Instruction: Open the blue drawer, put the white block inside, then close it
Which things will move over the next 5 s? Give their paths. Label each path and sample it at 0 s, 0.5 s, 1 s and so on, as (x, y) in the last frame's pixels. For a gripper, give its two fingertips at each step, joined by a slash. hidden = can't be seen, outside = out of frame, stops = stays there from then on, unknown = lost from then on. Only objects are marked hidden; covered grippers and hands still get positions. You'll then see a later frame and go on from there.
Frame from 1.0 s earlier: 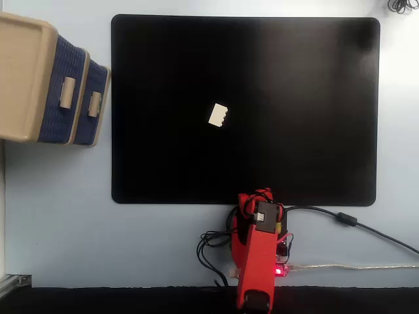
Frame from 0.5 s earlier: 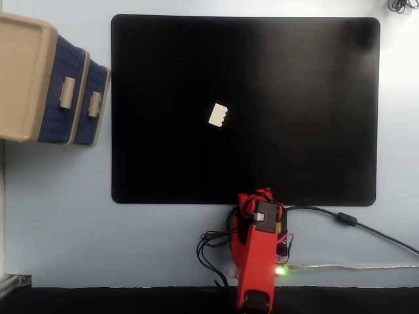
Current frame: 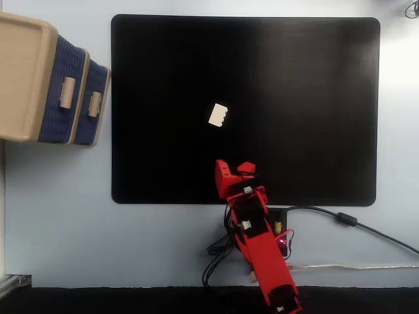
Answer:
white block: (218, 115) (218, 115) (218, 115) (218, 115) (218, 115) (218, 115) (218, 115) (218, 115) (218, 115) (218, 115) (193, 115)
blue drawer with beige handle: (75, 100) (75, 100) (75, 100) (75, 100) (75, 100) (92, 104) (105, 108) stops
gripper: (236, 163)/(219, 163) (164, 125)/(155, 124) (122, 108)/(113, 105) (106, 112)/(97, 109) (96, 109)/(89, 106) (103, 115)/(100, 114) (147, 139)/(147, 139) (216, 136)/(202, 128) (224, 110)/(211, 104) (223, 114)/(210, 109) (222, 112)/(215, 109)

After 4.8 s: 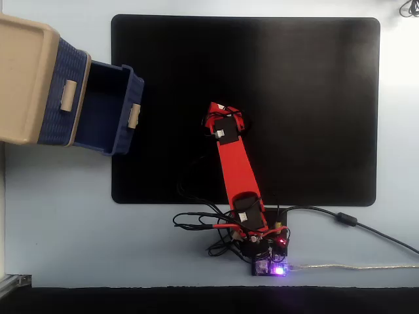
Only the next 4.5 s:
white block: (220, 115) (153, 115) (103, 111) (96, 118) (90, 123) (89, 123) hidden hidden hidden hidden
blue drawer with beige handle: (107, 109) (107, 109) (107, 109) (107, 109) (107, 109) (101, 107) (78, 103) stops
gripper: (221, 115)/(213, 113) (159, 106)/(150, 101) (109, 111)/(99, 107) (157, 113)/(141, 103) (170, 120)/(153, 117) (148, 122)/(132, 117) (107, 111)/(91, 105) (168, 111)/(152, 103) (265, 166)/(247, 165) (258, 197)/(243, 196)

